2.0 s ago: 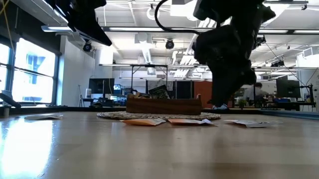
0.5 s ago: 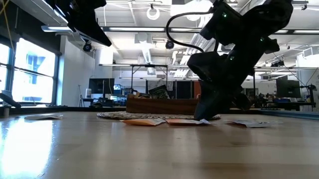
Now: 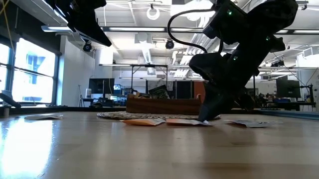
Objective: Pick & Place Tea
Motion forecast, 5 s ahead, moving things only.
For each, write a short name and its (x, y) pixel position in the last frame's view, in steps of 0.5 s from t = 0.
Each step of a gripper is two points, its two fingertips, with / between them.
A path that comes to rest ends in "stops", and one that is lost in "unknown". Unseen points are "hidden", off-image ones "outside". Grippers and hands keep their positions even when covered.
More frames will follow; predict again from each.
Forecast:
orange and white tea packet: (189, 122) (182, 117) (174, 112) (173, 111) (171, 110) (170, 109) (169, 108) (169, 107) (174, 103) (180, 97) (184, 99)
robot's left gripper: (111, 44)/(111, 44) (111, 44)/(111, 44) (110, 44)/(110, 44) (118, 66)/(117, 66) (147, 87)/(146, 75) (161, 100)/(160, 87) (166, 105)/(167, 97) (165, 102)/(165, 101) (172, 96)/(172, 96) (176, 90)/(176, 90) (177, 90)/(177, 90)
robot's right gripper: (202, 124)/(203, 124) (185, 106)/(185, 106) (177, 96)/(177, 96) (174, 93)/(174, 93) (173, 91)/(173, 91) (172, 90)/(172, 91) (171, 89)/(171, 89) (171, 88)/(172, 89) (185, 80)/(185, 87) (185, 81)/(187, 91) (187, 86)/(187, 89)

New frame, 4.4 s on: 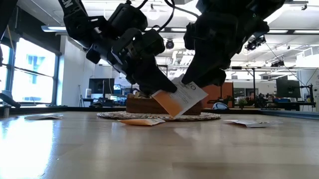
orange and white tea packet: (179, 96) (183, 99) (187, 101) (191, 103) (185, 58) (185, 63) (187, 82) (187, 96) (186, 102) (186, 104) (186, 104)
robot's left gripper: (176, 89)/(176, 89) (177, 90)/(177, 90) (176, 91)/(176, 91) (154, 106)/(153, 100) (122, 50)/(117, 40) (117, 41)/(114, 33) (116, 46)/(113, 39) (116, 46)/(114, 39) (115, 46)/(114, 39) (115, 46)/(114, 39) (107, 44)/(105, 37)
robot's right gripper: (184, 83)/(186, 91) (186, 84)/(187, 89) (187, 89)/(188, 89) (196, 97)/(196, 97) (191, 52)/(191, 52) (189, 72)/(189, 72) (190, 83)/(190, 83) (189, 84)/(189, 83) (189, 84)/(189, 83) (184, 90)/(184, 90) (192, 65)/(191, 65)

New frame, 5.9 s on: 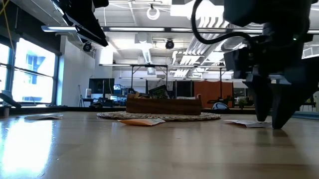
orange and white tea packet: (252, 123) (253, 122) (180, 83) (145, 68) (116, 43) (118, 42) (114, 62) (131, 70) (127, 76) (132, 71) (134, 69)
robot's left gripper: (107, 44)/(105, 37) (107, 44)/(106, 37) (105, 44)/(102, 37) (105, 50)/(101, 45) (130, 51)/(124, 41) (123, 46)/(119, 35) (116, 53)/(116, 53) (128, 64)/(128, 64) (126, 68)/(126, 68) (127, 65)/(127, 65) (133, 61)/(133, 61)
robot's right gripper: (276, 129)/(262, 122) (273, 130)/(272, 130) (204, 80)/(204, 79) (165, 65)/(164, 64) (140, 44)/(140, 44) (138, 46)/(138, 46) (139, 46)/(135, 42) (150, 67)/(150, 67) (152, 69)/(152, 70) (141, 61)/(144, 64) (142, 65)/(144, 67)

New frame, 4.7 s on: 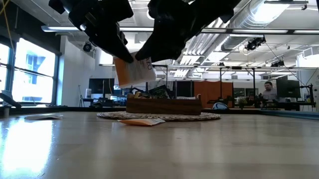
orange and white tea packet: (135, 69) (134, 69) (140, 68) (165, 68) (181, 85) (189, 93) (190, 96) (187, 103) (185, 111) (182, 115) (179, 115)
robot's left gripper: (132, 60)/(132, 60) (132, 62)/(132, 62) (133, 62)/(132, 61) (114, 57)/(113, 52) (102, 39)/(102, 35) (100, 42)/(101, 40) (101, 42)/(102, 40) (100, 42)/(101, 40) (99, 44)/(100, 42) (97, 45)/(98, 42) (91, 48)/(91, 44)
robot's right gripper: (137, 58)/(139, 62) (147, 70)/(147, 71) (148, 69)/(148, 69) (179, 56)/(179, 56) (194, 77)/(194, 77) (198, 90)/(198, 90) (197, 90)/(196, 90) (186, 88)/(185, 87) (175, 87)/(175, 87) (178, 88)/(178, 88) (182, 77)/(182, 79)

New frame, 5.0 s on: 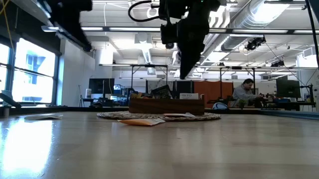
orange and white tea packet: (179, 115) (179, 115) (179, 115) (179, 115) (179, 115) (180, 115) (180, 115) (177, 113) (182, 89) (185, 73) (185, 88)
orange and white tea packet: (142, 122) (142, 122) (142, 122) (142, 122) (142, 122) (142, 122) (142, 122) (141, 122) (137, 122) (134, 123) (134, 123)
wooden tea box: (166, 106) (166, 106) (166, 106) (166, 106) (166, 106) (166, 106) (166, 106) (161, 106) stops
round woven placemat: (159, 116) (159, 116) (159, 116) (159, 116) (159, 116) (159, 116) (159, 116) (155, 116) (153, 116) stops
robot's left gripper: (91, 48)/(91, 44) (56, 60)/(54, 54) (56, 85)/(55, 79) (87, 81)/(87, 73) (131, 93)/(134, 89) (152, 114)/(157, 112) (157, 116)/(162, 115) (158, 115)/(163, 114) (150, 104)/(154, 103) (148, 47)/(151, 41) (148, 49)/(150, 43)
robot's right gripper: (182, 77)/(182, 79) (183, 103)/(185, 107) (158, 99)/(159, 100) (170, 104)/(172, 104) (194, 97)/(198, 99) (190, 104)/(195, 107) (187, 116)/(193, 117) (176, 110)/(178, 111) (189, 96)/(189, 96) (184, 63)/(184, 63) (185, 83)/(185, 83)

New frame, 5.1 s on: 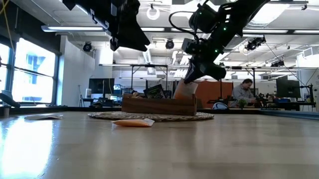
orange and white tea packet: (185, 91) (184, 91) (182, 99) (182, 104) stops
white tea packet: (44, 117) (44, 117) (44, 117) (44, 117) (44, 117) (44, 117) (47, 118) (49, 119) (61, 119) (74, 119) (85, 119)
robot's left gripper: (147, 49)/(150, 43) (147, 49)/(150, 44) (140, 50)/(143, 47) (99, 37)/(101, 32) (56, 80)/(57, 77) (44, 103)/(48, 104) (38, 120)/(44, 120) (50, 107)/(57, 101) (71, 96)/(63, 96) (58, 123)/(49, 125) (71, 123)/(79, 117)
robot's right gripper: (185, 83)/(185, 83) (185, 85)/(184, 83) (183, 82)/(183, 80) (172, 74)/(173, 74) (144, 44)/(144, 44) (99, 78)/(99, 78) (99, 83)/(99, 83) (101, 87)/(101, 87) stops

